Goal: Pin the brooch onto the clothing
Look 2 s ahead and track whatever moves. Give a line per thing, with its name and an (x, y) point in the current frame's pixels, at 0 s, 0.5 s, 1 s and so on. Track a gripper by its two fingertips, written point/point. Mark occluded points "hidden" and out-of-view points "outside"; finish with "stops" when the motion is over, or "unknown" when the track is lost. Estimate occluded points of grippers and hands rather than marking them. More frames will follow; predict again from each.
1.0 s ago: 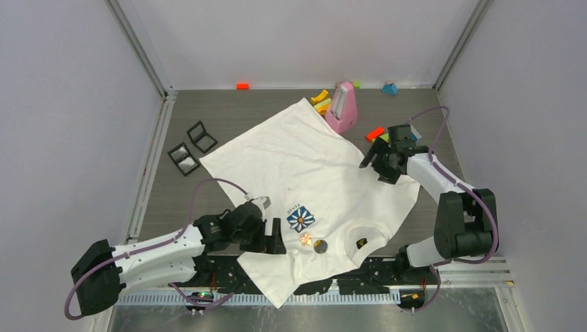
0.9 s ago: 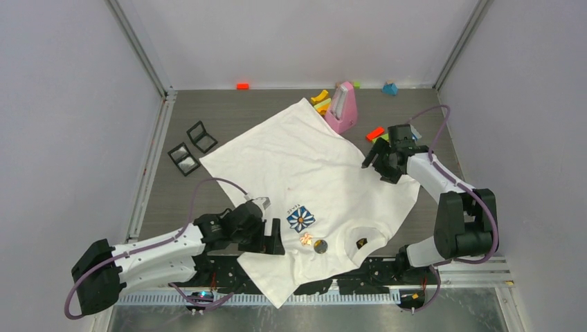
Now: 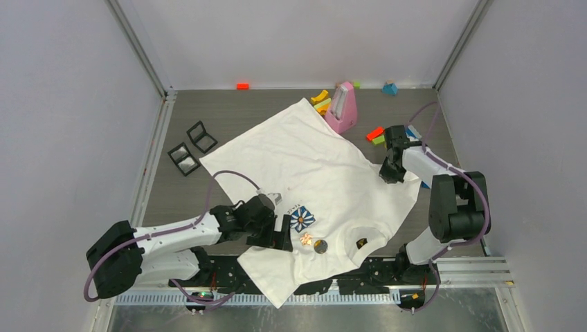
robot's left gripper: (268, 245)/(292, 249) (268, 247)/(291, 250) (265, 246)/(289, 251) (249, 176)/(273, 173) (198, 144)/(226, 140)
robot's right gripper: (389, 182)/(389, 182) (402, 150)/(402, 150) (390, 141)/(412, 144) (389, 133)/(413, 142) (400, 139)/(425, 149)

